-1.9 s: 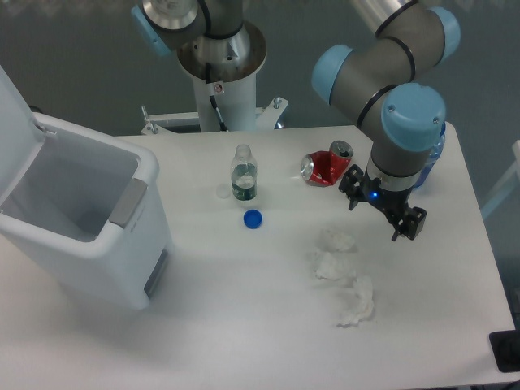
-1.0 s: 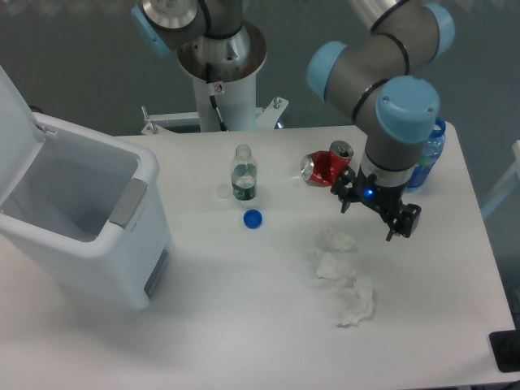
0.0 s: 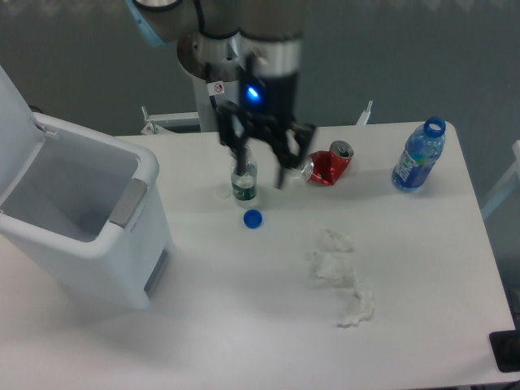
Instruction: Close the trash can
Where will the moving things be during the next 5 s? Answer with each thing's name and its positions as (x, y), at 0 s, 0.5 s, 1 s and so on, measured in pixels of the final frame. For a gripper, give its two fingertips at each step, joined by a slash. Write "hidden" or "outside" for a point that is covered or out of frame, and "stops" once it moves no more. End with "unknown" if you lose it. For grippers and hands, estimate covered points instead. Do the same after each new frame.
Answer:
white trash can lid: (12, 135) (12, 135) (12, 135) (12, 135) (12, 135) (12, 135) (12, 134) (12, 133) (13, 133) (15, 135) (20, 143)
gripper: (274, 185)/(236, 172) (136, 122)/(129, 119) (39, 76)/(37, 74) outside outside outside outside outside outside outside (18, 128)/(18, 128)

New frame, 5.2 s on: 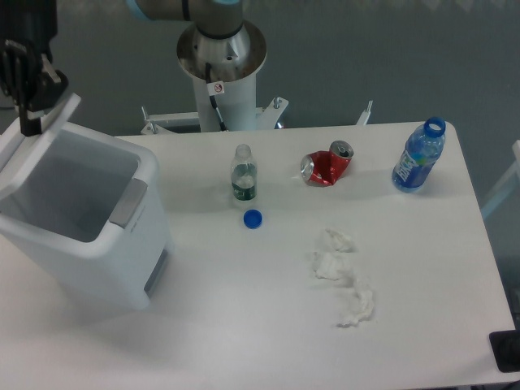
white trash can lid: (22, 146) (41, 165) (54, 175) (57, 178) stops
gripper: (29, 132)/(29, 132) (53, 168)/(53, 168) (75, 174)/(75, 174) (92, 182)/(92, 182) (99, 187)/(99, 187) (102, 191)/(102, 191) (102, 191)/(102, 191) (103, 192)/(103, 192) (103, 192)/(103, 192) (104, 193)/(104, 193) (173, 189)/(119, 170)

